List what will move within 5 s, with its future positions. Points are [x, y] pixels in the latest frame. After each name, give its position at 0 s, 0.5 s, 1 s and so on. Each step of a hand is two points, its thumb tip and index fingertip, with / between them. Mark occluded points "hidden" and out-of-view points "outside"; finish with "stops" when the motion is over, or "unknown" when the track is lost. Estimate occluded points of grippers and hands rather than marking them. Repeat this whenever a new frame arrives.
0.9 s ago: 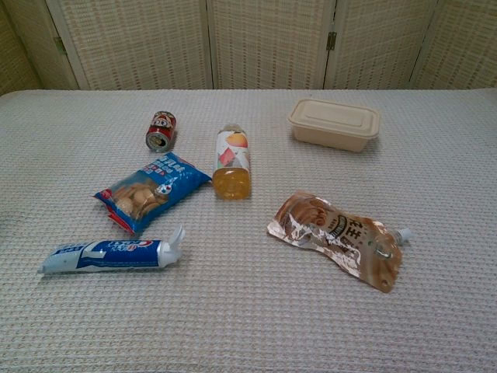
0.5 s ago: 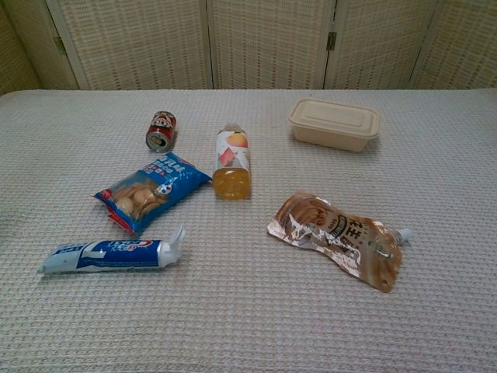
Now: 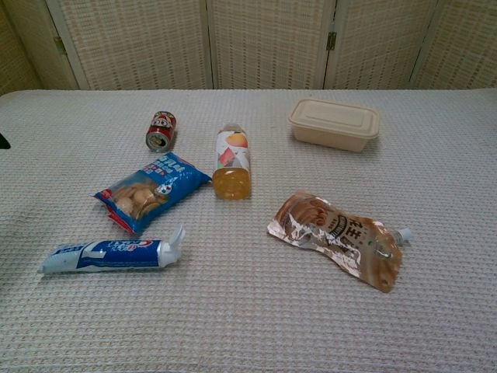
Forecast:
blue and white toothpaste tube: [110, 256] [110, 256] [110, 256] [108, 255] [107, 255] [107, 256] [100, 256] [102, 232] [124, 192] [158, 174] [174, 169]
left robot hand: [0, 214]/[9, 147] [60, 253]/[95, 204] [81, 272]/[118, 231] [78, 261]/[108, 226] [88, 270]/[118, 237] [93, 271]/[115, 245] [91, 265]/[99, 243] [98, 242]/[100, 220] [120, 204]/[125, 177] [153, 187]/[156, 160] [169, 182]/[171, 155]
right robot hand: outside outside outside outside outside outside outside outside [438, 156]/[347, 46] [363, 172]/[281, 82] [324, 186]/[246, 105]

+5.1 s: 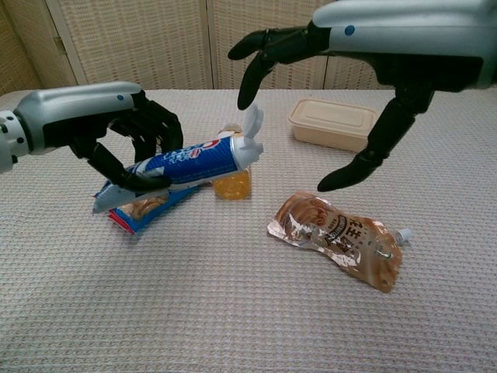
blue and white toothpaste tube: [176, 168] [180, 160] [186, 145] [201, 135] [218, 118] [224, 110] [217, 113] [212, 112] [210, 116] [180, 142] [153, 201]
left robot hand: [171, 182]/[173, 154] [171, 173]/[173, 144] [174, 163]/[174, 131] [190, 156]/[187, 122] [206, 142]/[200, 108] [212, 135]/[204, 100] [204, 136]/[196, 104] [204, 134]/[195, 101] [203, 134]/[195, 102] [175, 158]/[171, 128] [145, 208]/[157, 182]
right robot hand: [318, 188]/[241, 108] [338, 192]/[268, 116] [340, 166]/[268, 58] [340, 37]/[255, 4] [308, 0]/[221, 0] [274, 0]/[204, 0] [252, 0]/[203, 0] [237, 0]/[198, 0] [260, 0]/[198, 0] [303, 0]/[214, 0] outside

